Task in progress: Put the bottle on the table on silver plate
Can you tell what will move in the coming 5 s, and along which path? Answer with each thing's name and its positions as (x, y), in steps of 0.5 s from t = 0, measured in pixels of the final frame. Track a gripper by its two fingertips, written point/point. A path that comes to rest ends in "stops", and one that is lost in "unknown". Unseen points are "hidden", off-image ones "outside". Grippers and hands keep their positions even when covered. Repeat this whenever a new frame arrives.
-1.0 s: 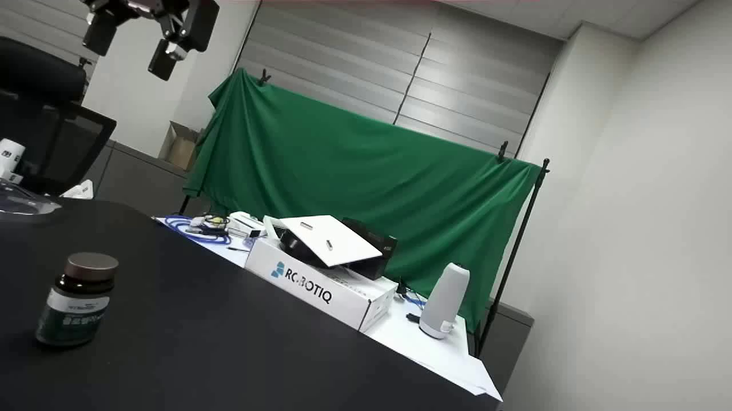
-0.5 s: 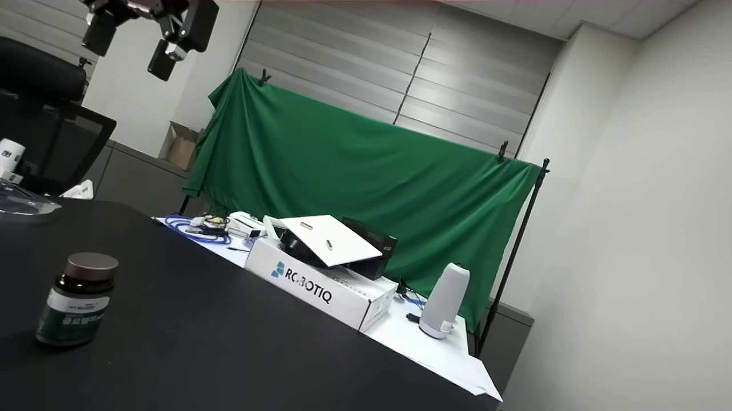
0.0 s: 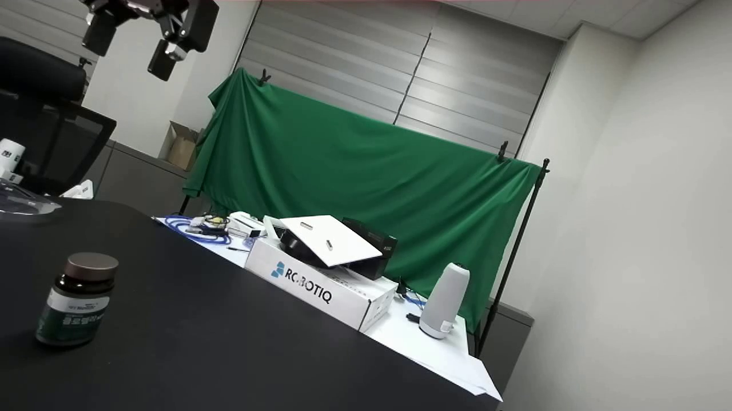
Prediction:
brown bottle with green label: (78, 301) (78, 301) (78, 301) (78, 301) (79, 299) (80, 297) (83, 278) (92, 213) (67, 175) (50, 177) (50, 177)
black two-finger gripper: (94, 53)/(159, 78) (118, 95)/(177, 119) (98, 156)/(156, 182) (76, 216)/(133, 242) (73, 232)/(123, 254) (69, 248)/(114, 265) (68, 244)/(108, 257) (74, 184)/(114, 195) (46, 148)/(89, 158) (29, 151)/(73, 160) (29, 151)/(73, 160)

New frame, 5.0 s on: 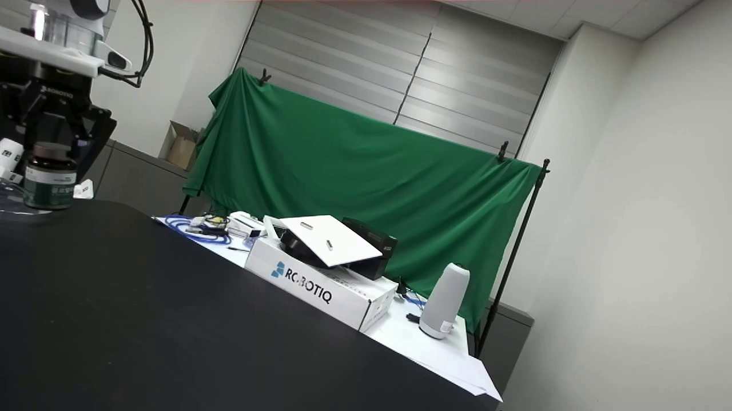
brown bottle with green label: (50, 177) (44, 166) (33, 168) (21, 170) (13, 174) (16, 178) (19, 182) stops
black two-finger gripper: (29, 151)/(73, 160) (22, 143)/(64, 149) (14, 146)/(52, 151) (6, 150)/(40, 154) (0, 154)/(32, 158) (1, 157)/(36, 162) (2, 159)/(41, 167) (5, 160)/(43, 168) (5, 160)/(44, 168) (7, 159)/(47, 169) (0, 159)/(51, 172)

